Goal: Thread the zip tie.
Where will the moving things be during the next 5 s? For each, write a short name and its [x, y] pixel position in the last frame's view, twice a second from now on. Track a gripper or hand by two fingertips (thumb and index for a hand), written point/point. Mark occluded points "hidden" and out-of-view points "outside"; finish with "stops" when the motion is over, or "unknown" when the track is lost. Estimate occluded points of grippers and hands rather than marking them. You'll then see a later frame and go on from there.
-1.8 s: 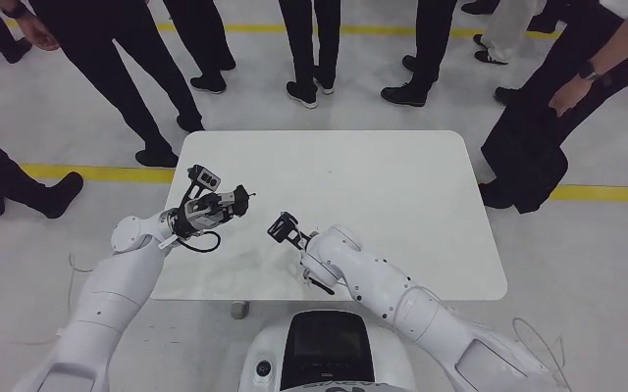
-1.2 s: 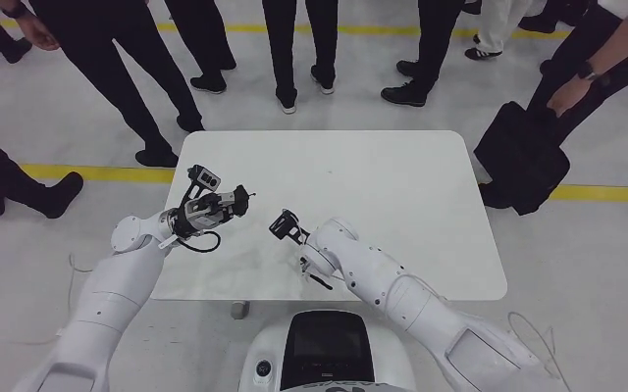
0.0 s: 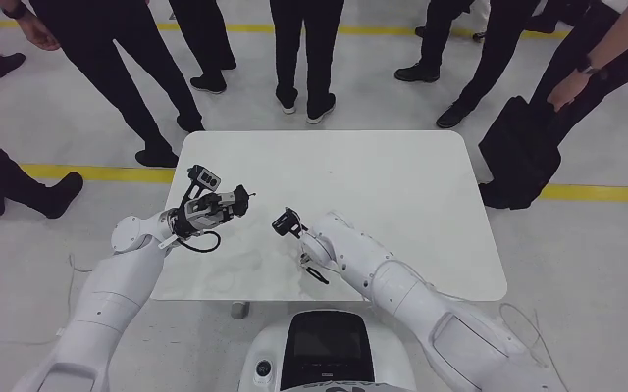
long black zip tie: hidden hidden hidden hidden [300, 234] [297, 222] [292, 209] [286, 207] [280, 207] [275, 208] [275, 205]
short black zip tie: [249, 195] [249, 195] [249, 195] [249, 195] [249, 195] [249, 195] [270, 205] [273, 211] [272, 214] stops
hand on the left: [55, 43]/[52, 50] [55, 43]/[52, 50] [55, 43]/[52, 50] [55, 43]/[52, 50] [55, 43]/[52, 50] [55, 43]/[52, 50] [55, 43]/[52, 50] [55, 44]/[51, 51] [54, 44]/[50, 51] [54, 45]/[49, 52] [47, 52]/[41, 59]
hand on the right: [548, 100]/[555, 110] [551, 101]/[557, 111] [553, 102]/[561, 112] [558, 103]/[567, 113] [562, 104]/[572, 114] [561, 103]/[571, 114] [559, 101]/[568, 111] stops
robot's left gripper: [249, 195]/[248, 195] [249, 195]/[248, 195] [249, 195]/[248, 195] [249, 195]/[248, 195] [249, 195]/[248, 195] [249, 195]/[248, 195] [270, 206]/[270, 206] [277, 209]/[277, 209] [269, 217]/[269, 217] stops
robot's right gripper: [309, 253]/[313, 250] [311, 253]/[311, 252] [310, 253]/[310, 252] [305, 249]/[306, 248] [298, 232]/[298, 232] [294, 217]/[294, 217] [287, 208]/[288, 208] [289, 204]/[290, 204] [288, 199]/[288, 198] [274, 204]/[274, 203] [272, 199]/[273, 198]

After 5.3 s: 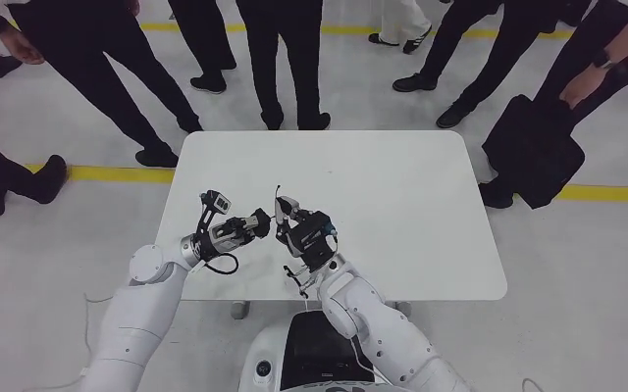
long black zip tie: [275, 203] [276, 205] [275, 205] [275, 205] [275, 205] [275, 206] [274, 208] [272, 209] [271, 207] [267, 199] [263, 192]
short black zip tie: [270, 218] [270, 218] [270, 218] [270, 218] [270, 218] [270, 218] [270, 218] [270, 218] [268, 215] [264, 210] [260, 205]
hand on the left: [42, 57]/[36, 64] [42, 50]/[37, 57] [36, 51]/[31, 57] [30, 51]/[25, 58] [25, 52]/[19, 59] stops
hand on the right: [560, 97]/[570, 108] [561, 95]/[571, 106] [564, 94]/[574, 105] [566, 92]/[576, 103] [569, 91]/[579, 102] [567, 91]/[577, 101] [562, 93]/[572, 103] [555, 99]/[566, 109] [551, 97]/[561, 108] [546, 83]/[555, 94] [541, 68]/[549, 79]
robot's left gripper: [269, 218]/[269, 217] [269, 218]/[269, 217] [269, 218]/[269, 217] [269, 218]/[269, 217] [269, 218]/[269, 217] [269, 218]/[269, 217] [269, 218]/[269, 217] [269, 218]/[269, 217] [269, 218]/[269, 217] [269, 218]/[269, 217] [257, 205]/[257, 205]
robot's right gripper: [274, 198]/[275, 198] [274, 200]/[275, 200] [272, 201]/[273, 200] [273, 200]/[273, 200] [274, 200]/[274, 200] [273, 202]/[274, 202] [274, 202]/[275, 202] [271, 205]/[272, 204] [268, 208]/[280, 201] [261, 231]/[317, 194] [280, 216]/[332, 180]

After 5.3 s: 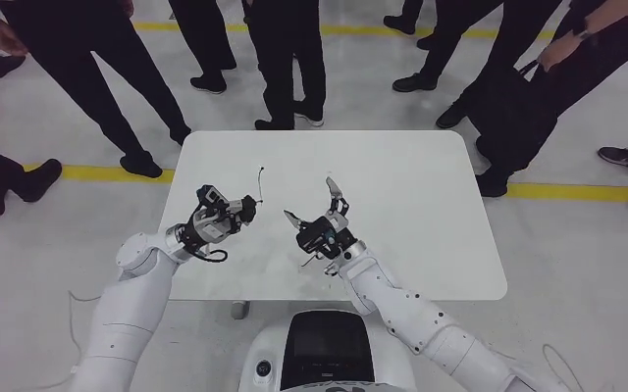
long black zip tie: [260, 187] [256, 180] [253, 172] [252, 171] [252, 171] [252, 171] [249, 172] [248, 174] [254, 179] [260, 183] [266, 187]
short black zip tie: [257, 202] [256, 195] [255, 189] stops
hand on the right: [538, 60]/[546, 71] outside outside outside outside [566, 12]/[563, 22] [566, 12]/[563, 22] [566, 12]/[563, 22] [566, 12]/[563, 22] [562, 21]/[562, 32] [555, 37]/[559, 48]
robot's left gripper: [256, 202]/[256, 202] [253, 192]/[253, 192] stops
robot's right gripper: [283, 213]/[332, 176] [277, 218]/[324, 177] [262, 224]/[310, 179] [255, 213]/[286, 183] [254, 200]/[272, 182] [258, 193]/[268, 183] [259, 190]/[263, 185] [263, 187]/[263, 187] [268, 189]/[269, 189] [274, 191]/[275, 191] [282, 193]/[282, 192]

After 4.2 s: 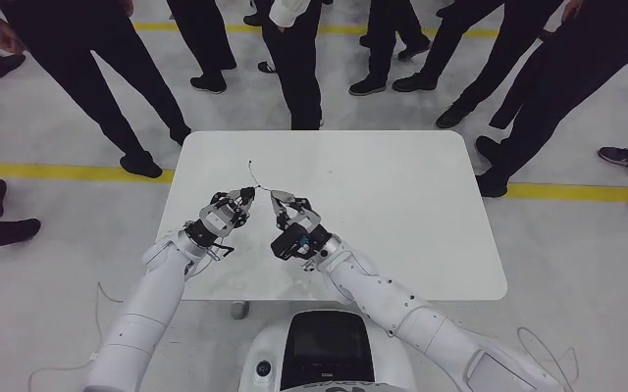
long black zip tie: [256, 180] [262, 184] [268, 189] [272, 192] [274, 195] [276, 198] [274, 198] [272, 197] [264, 195] stops
hand on the right: [566, 12]/[563, 22] [559, 28]/[561, 38] [552, 43]/[558, 55] [547, 54]/[556, 65] [546, 56]/[555, 68] [545, 59]/[554, 70] [550, 48]/[556, 60] [557, 34]/[557, 47] [554, 46]/[564, 59] outside outside
robot's right gripper: [271, 190]/[271, 190] [277, 192]/[278, 191] [285, 193]/[285, 193] [289, 195]/[290, 194] [293, 195]/[294, 195] [293, 196]/[294, 195] [303, 206]/[318, 193] [309, 216]/[358, 183] [324, 214]/[373, 182] stops

